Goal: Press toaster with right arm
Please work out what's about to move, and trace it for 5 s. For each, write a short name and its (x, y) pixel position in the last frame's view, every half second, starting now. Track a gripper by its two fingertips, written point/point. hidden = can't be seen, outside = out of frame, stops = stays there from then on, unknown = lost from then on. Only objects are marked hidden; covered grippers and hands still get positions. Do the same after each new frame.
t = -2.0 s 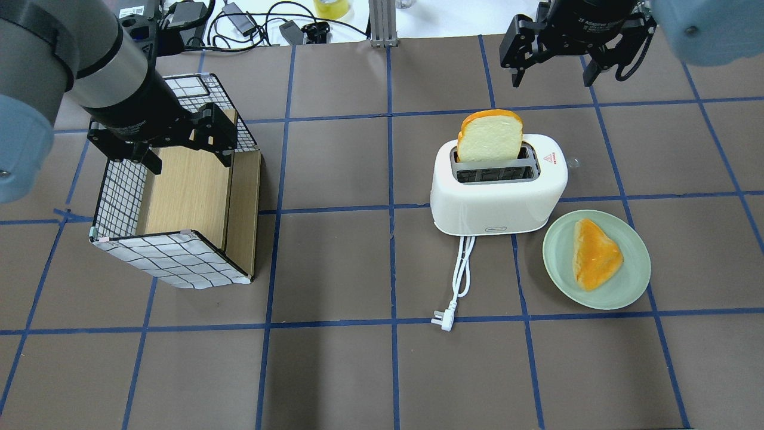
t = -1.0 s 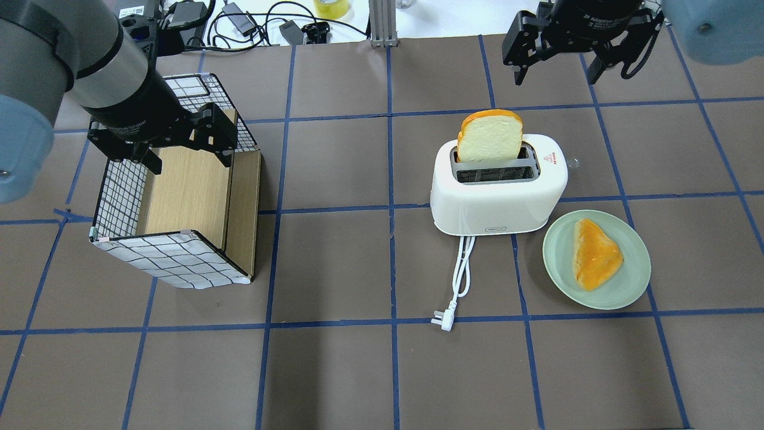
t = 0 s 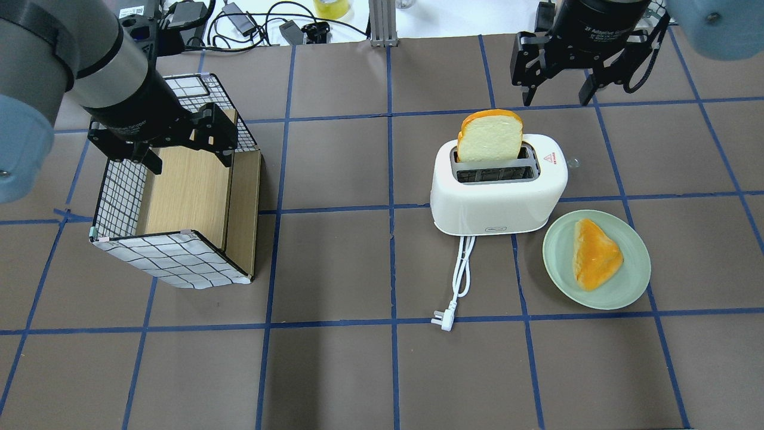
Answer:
robot's right gripper: (525, 100)/(583, 100) (550, 103)/(557, 103) (555, 102)/(556, 102) (613, 102)/(614, 102) (634, 131)/(634, 131) (620, 141)/(620, 141) (599, 150)/(599, 150) (580, 155)/(580, 155) (586, 165)/(586, 165) (574, 164)/(574, 164) (573, 162)/(574, 162)

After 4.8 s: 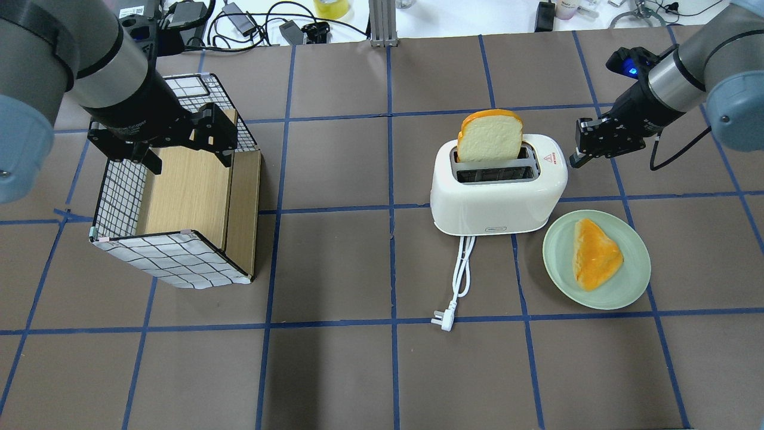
white bread slice: (489, 140) (489, 140) (491, 141) (491, 144) (490, 147) (489, 151) (488, 154) (489, 158) (490, 159) (490, 154) (490, 149)
robot's right gripper: (573, 163)/(573, 163) (573, 162)/(573, 162) (572, 165)/(572, 165) (571, 167)/(572, 167) (570, 168)/(571, 168) (569, 170)/(569, 170) stops

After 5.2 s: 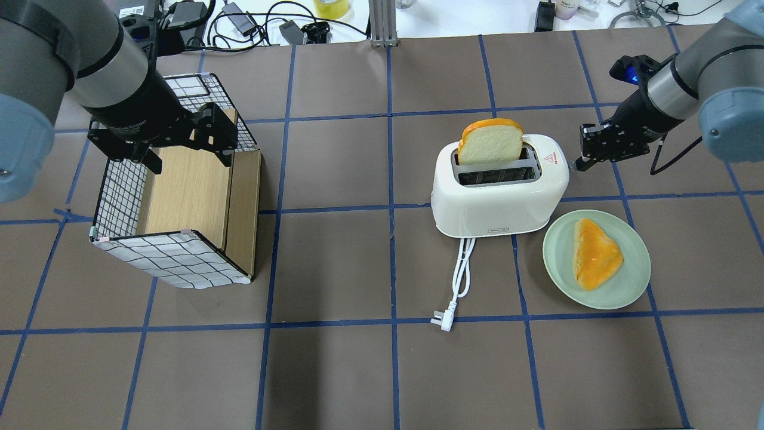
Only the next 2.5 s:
robot's right gripper: (578, 167)/(578, 167) (605, 144)/(606, 144) (625, 104)/(626, 104) (567, 105)/(567, 105) (539, 109)/(556, 109) (520, 102)/(577, 100)

